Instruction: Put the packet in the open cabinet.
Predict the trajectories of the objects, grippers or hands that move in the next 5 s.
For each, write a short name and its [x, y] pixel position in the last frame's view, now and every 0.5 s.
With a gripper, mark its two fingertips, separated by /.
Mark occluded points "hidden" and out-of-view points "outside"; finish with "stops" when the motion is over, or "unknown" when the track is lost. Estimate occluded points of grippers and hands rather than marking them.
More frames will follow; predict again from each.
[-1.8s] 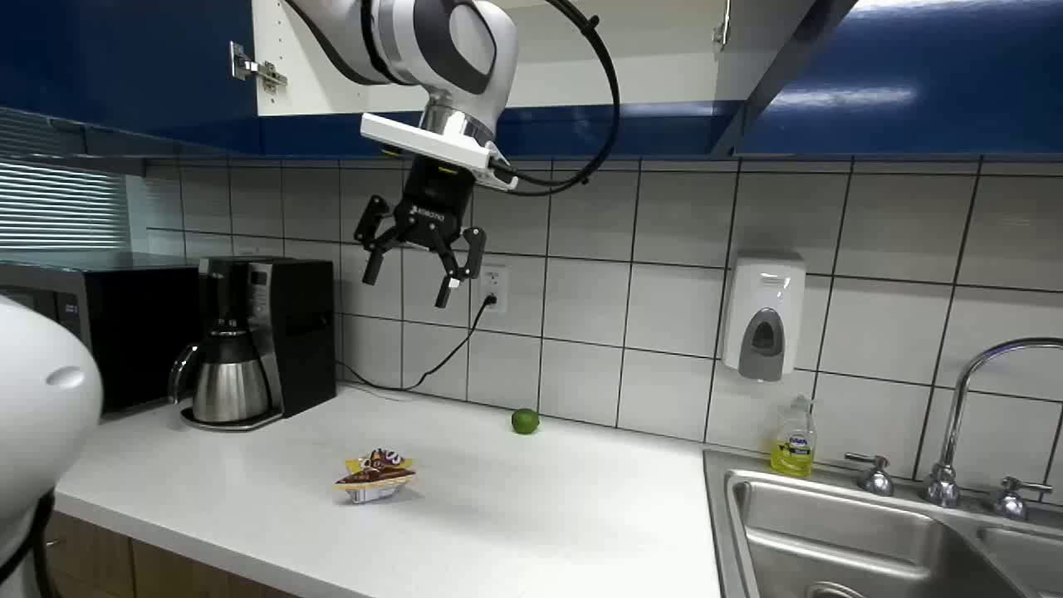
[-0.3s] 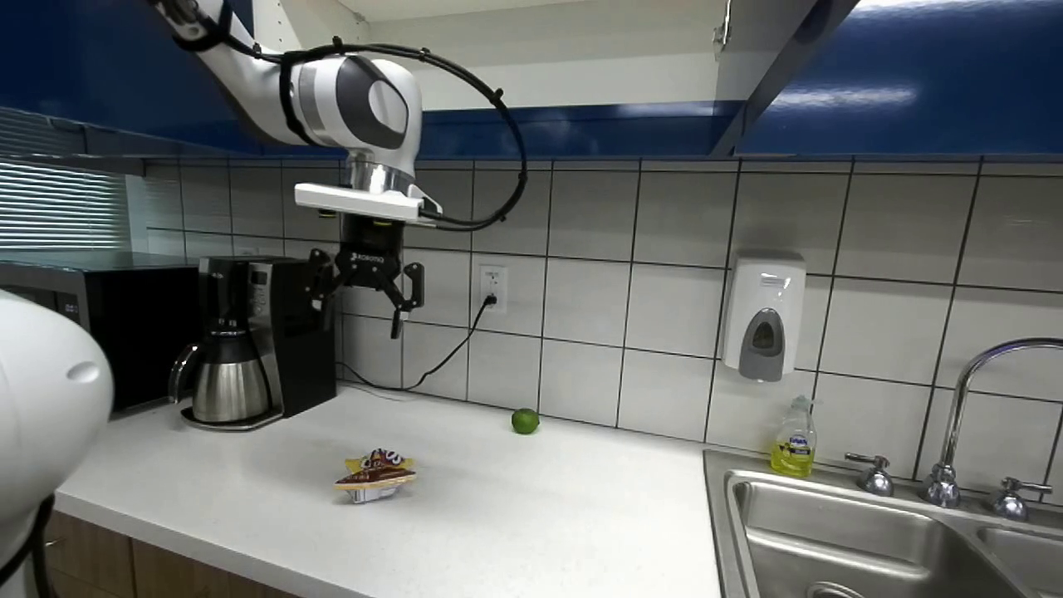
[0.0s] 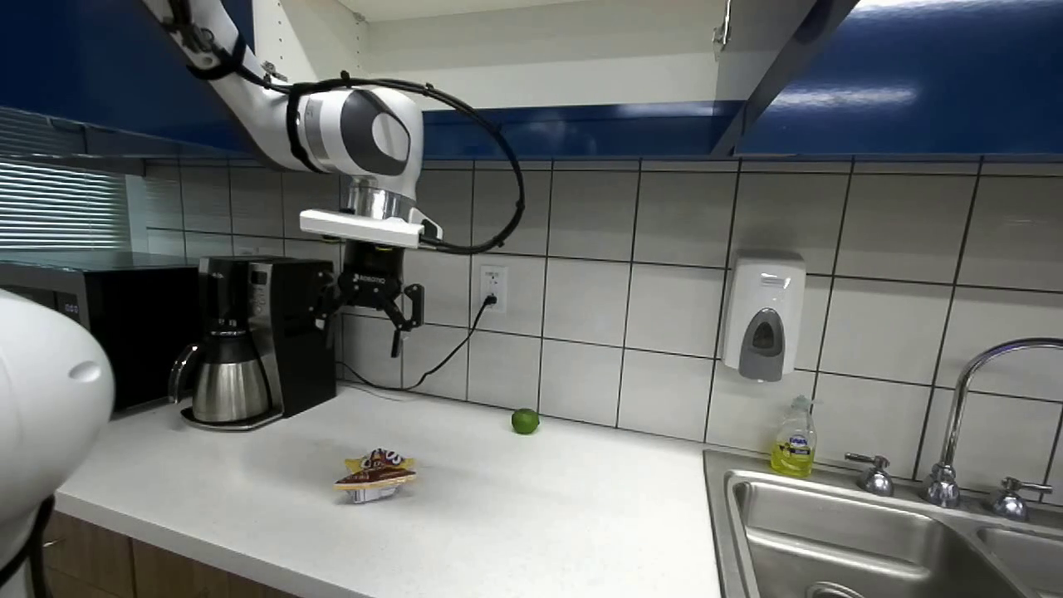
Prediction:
gripper: [394, 356]/[330, 349] [407, 377]/[347, 373] [402, 411]/[345, 409] [394, 439]/[338, 437] [396, 450]/[341, 448] [404, 449]/[350, 448] [410, 453]/[357, 455] [413, 459]/[361, 463] [411, 460]/[363, 465] [396, 464]/[379, 466] [389, 463]/[388, 463]

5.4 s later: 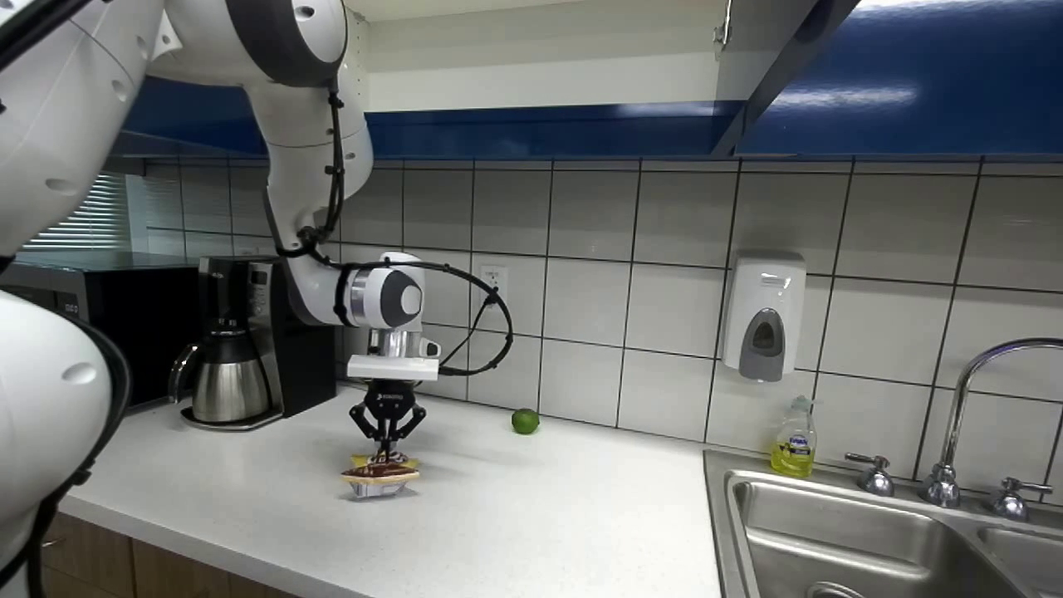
yellow and brown snack packet: [382, 473] [363, 453] [356, 433] [349, 395] [341, 316] [341, 206] [351, 101] [369, 42] [407, 38] [446, 56] [472, 81]
gripper: [385, 462]/[385, 462] [370, 444]/[369, 444] [365, 425]/[364, 425] [357, 393]/[357, 393] [353, 307]/[352, 306] [348, 194]/[347, 194] [358, 82]/[358, 82] [372, 19]/[371, 19] [414, 22]/[413, 22] [451, 44]/[450, 44] [477, 75]/[477, 75]

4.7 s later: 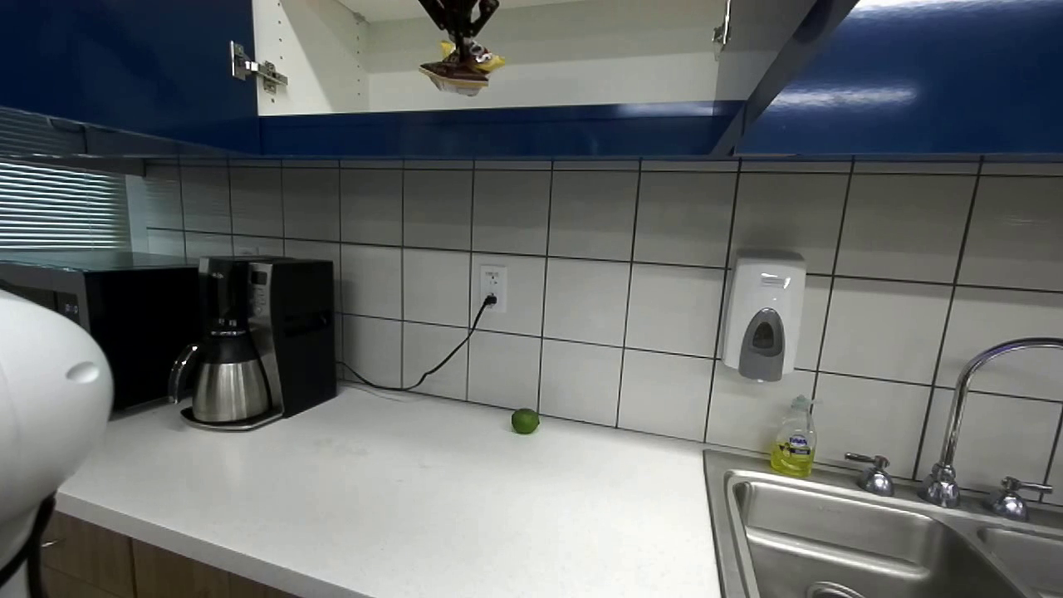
yellow and brown snack packet: [462, 68] [480, 91] [482, 96] stops
gripper: [465, 58]/[464, 58] [483, 85]/[483, 85] [488, 94]/[487, 93] [503, 89]/[477, 84] [512, 76]/[469, 68] [506, 63]/[461, 54] [485, 56]/[435, 48] [435, 76]/[377, 68] [403, 146]/[343, 135] [392, 209]/[331, 200] [397, 259]/[337, 250]

